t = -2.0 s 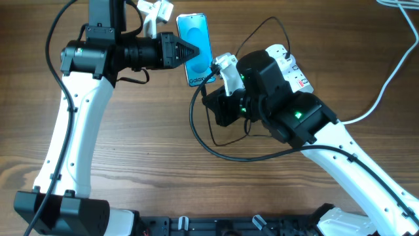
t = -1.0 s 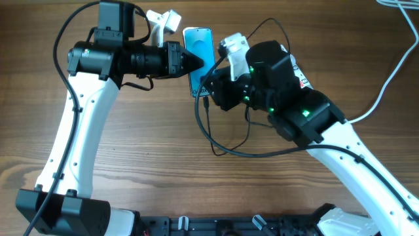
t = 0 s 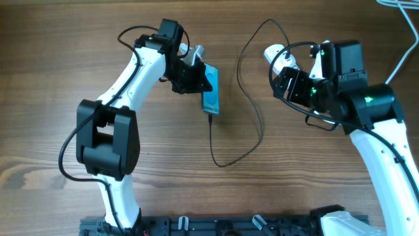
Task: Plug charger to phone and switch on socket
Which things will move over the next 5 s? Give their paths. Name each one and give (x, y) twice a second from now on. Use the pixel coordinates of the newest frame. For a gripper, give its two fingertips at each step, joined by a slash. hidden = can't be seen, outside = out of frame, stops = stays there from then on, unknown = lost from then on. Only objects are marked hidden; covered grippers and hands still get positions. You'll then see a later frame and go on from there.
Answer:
blue-screen smartphone: (210, 88) (211, 92) (213, 94) (216, 96) stops
robot's left gripper: (210, 90)/(211, 89) (213, 95)/(214, 95) (214, 95)/(216, 95) (205, 98)/(214, 96) (177, 98)/(203, 91) (146, 62)/(181, 53) stops
robot's right gripper: (274, 83)/(307, 93) (274, 82)/(306, 94) (274, 82)/(306, 94) (274, 82)/(306, 94) (277, 83)/(310, 94) (310, 50)/(344, 63) (313, 57)/(343, 68) (301, 64)/(330, 73) (301, 64)/(329, 73) (299, 66)/(327, 75) (297, 67)/(324, 76)

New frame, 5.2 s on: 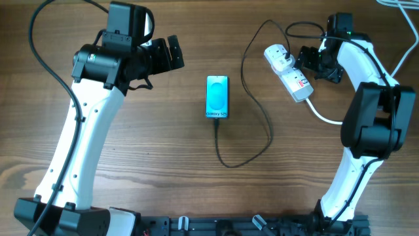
robot's right gripper: (297, 67)/(324, 76) (295, 66)/(321, 77) (295, 69)/(321, 80) (296, 70)/(324, 80) (296, 72)/(322, 83) (296, 70)/(322, 81) (296, 70)/(322, 81) (295, 70)/(321, 81) (294, 70)/(320, 81) (294, 71)/(320, 83) (290, 75)/(316, 87)

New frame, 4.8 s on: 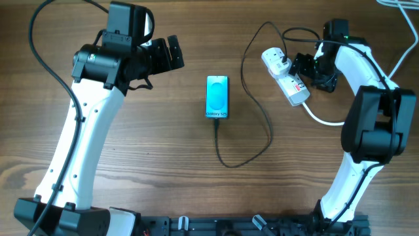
robot's right gripper: (291, 75)/(317, 86) (290, 78)/(316, 89) (285, 84)/(320, 90) (289, 125)/(321, 136) (297, 104)/(329, 117) (298, 110)/(333, 106) (300, 119)/(339, 113) (304, 120)/(341, 119) stops

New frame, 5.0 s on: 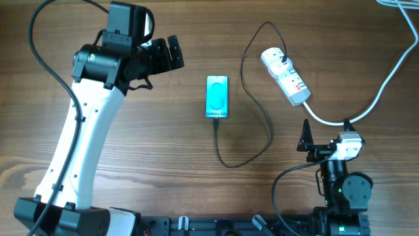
robot's left gripper: (145, 62)/(180, 53) (128, 97)/(163, 90) (122, 127)/(157, 124) (117, 133)/(150, 131) (112, 124)/(145, 122) (108, 126)/(142, 124) stops

